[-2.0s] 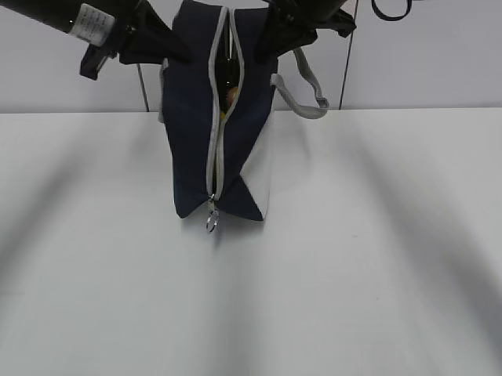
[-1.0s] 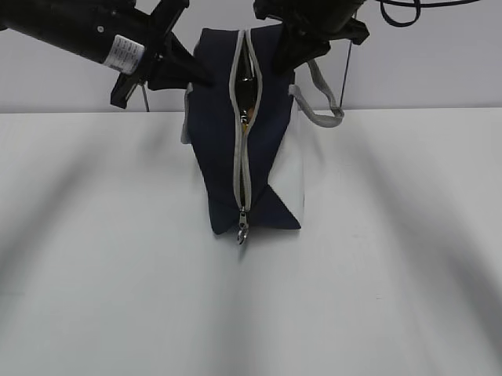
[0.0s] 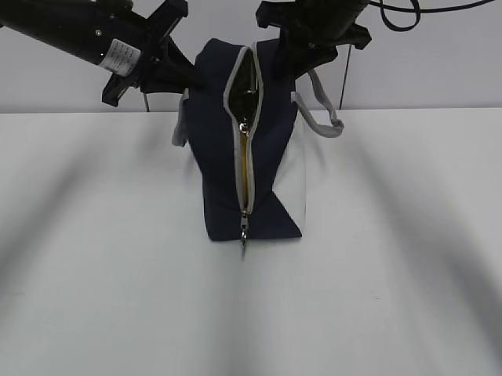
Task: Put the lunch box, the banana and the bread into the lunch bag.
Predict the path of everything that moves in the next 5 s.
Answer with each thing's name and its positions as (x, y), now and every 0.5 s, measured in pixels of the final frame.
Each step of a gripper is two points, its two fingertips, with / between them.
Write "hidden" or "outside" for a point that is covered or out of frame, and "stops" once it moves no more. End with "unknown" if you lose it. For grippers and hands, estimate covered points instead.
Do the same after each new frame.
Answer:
robot's left gripper: (204, 88)/(207, 85) (184, 105)/(208, 83) (125, 76)/(154, 60) (80, 70)/(110, 58) (40, 138)/(72, 130) (16, 162)/(47, 156) (16, 163)/(47, 157) (17, 162)/(48, 157) (16, 167)/(46, 162) (15, 169)/(45, 164) (17, 161)/(47, 156)
robot's right gripper: (273, 75)/(286, 77) (265, 61)/(302, 65) (285, 37)/(329, 30) (352, 57)/(399, 42) (390, 122)/(436, 99) (393, 141)/(439, 116) (384, 115)/(431, 92) (384, 115)/(431, 92) (384, 115)/(431, 92) (384, 114)/(431, 91) (383, 119)/(430, 95)

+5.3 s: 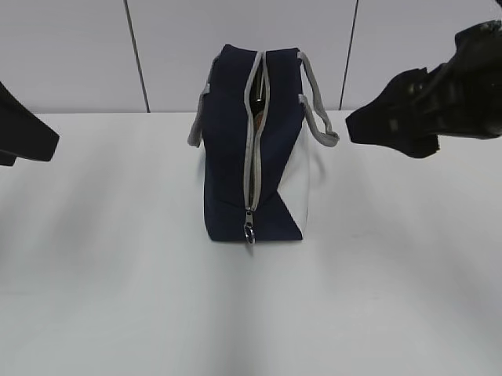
robot's left gripper: (19, 154)/(49, 149) (27, 155)/(57, 151) (33, 148)/(63, 144) (33, 153)/(62, 149) (32, 160)/(60, 157) stops
robot's right gripper: (352, 133)/(393, 112) (304, 200)/(332, 175) (274, 201)/(299, 175) (315, 295)/(330, 262) (319, 222)/(347, 195) (278, 254)/(305, 229) (259, 253)/(280, 232) (246, 257)/(266, 237) (247, 244)/(254, 238) (250, 238)/(250, 238) (247, 235)/(248, 234)

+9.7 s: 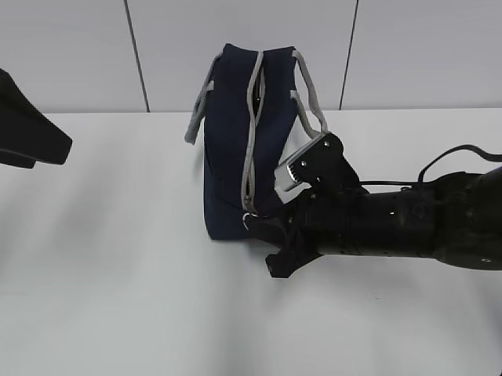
robot's right gripper: (250, 230)/(250, 230) (247, 226)/(247, 226) (237, 235)/(237, 235) (244, 236)/(244, 236) (245, 236)/(245, 236) (245, 236)/(245, 236) (244, 238)/(245, 237) (243, 240)/(245, 238) (241, 237)/(243, 235) (240, 236)/(241, 234) (240, 232)/(242, 230)

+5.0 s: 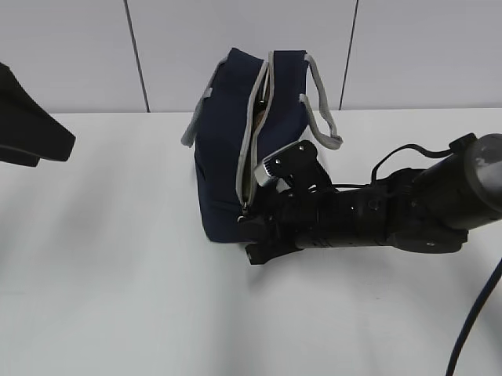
robot's right gripper: (240, 231)/(242, 230) (244, 240)/(246, 238) (243, 240)/(245, 238) (242, 235)/(242, 234) (243, 236)/(243, 236) (245, 236)/(245, 236) (248, 234)/(248, 234) (251, 234)/(251, 234) (250, 238)/(250, 238) (257, 224)/(257, 224) (253, 226)/(253, 226)

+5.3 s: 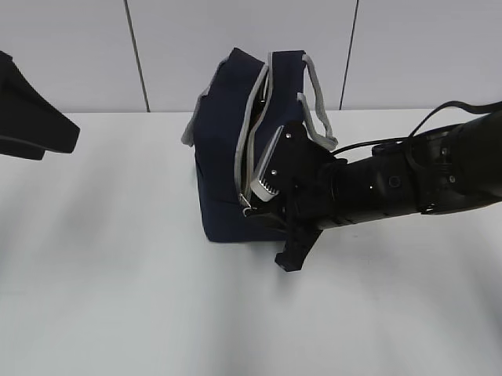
robot's left gripper: (47, 148)/(72, 141) (47, 147)/(72, 141) (47, 147)/(73, 140) (47, 147)/(73, 139) (47, 147)/(73, 139) (48, 146)/(73, 139) (48, 146)/(73, 139) (48, 146)/(73, 139) (63, 122)/(87, 117) (120, 128)/(139, 127) (139, 128)/(156, 128)
robot's right gripper: (251, 219)/(251, 219) (250, 227)/(250, 227) (248, 214)/(248, 214) (249, 215)/(249, 215) (255, 218)/(255, 218) (265, 200)/(265, 200) (243, 204)/(243, 204) (240, 183)/(240, 183) (232, 152)/(232, 152) (233, 154)/(233, 154) (238, 127)/(238, 127)

